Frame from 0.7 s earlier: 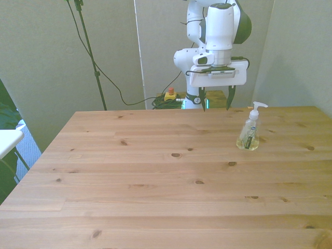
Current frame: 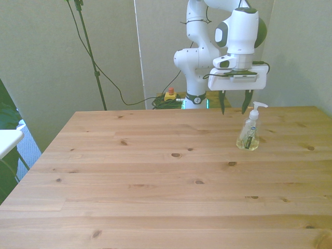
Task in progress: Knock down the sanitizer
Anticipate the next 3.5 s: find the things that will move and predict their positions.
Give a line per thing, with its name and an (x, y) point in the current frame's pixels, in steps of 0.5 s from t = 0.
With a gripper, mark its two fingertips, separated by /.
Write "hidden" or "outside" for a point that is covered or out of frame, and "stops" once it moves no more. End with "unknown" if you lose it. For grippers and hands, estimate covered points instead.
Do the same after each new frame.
clear sanitizer pump bottle: (250, 131) (250, 133) (250, 134) (250, 143) (248, 168) stops
robot gripper: (224, 115)/(243, 114) (234, 120)/(246, 119) (244, 125)/(250, 125) (250, 131)/(252, 132) (247, 142)/(248, 143) (243, 141)/(248, 141) (236, 128)/(250, 129) (232, 119)/(253, 120)

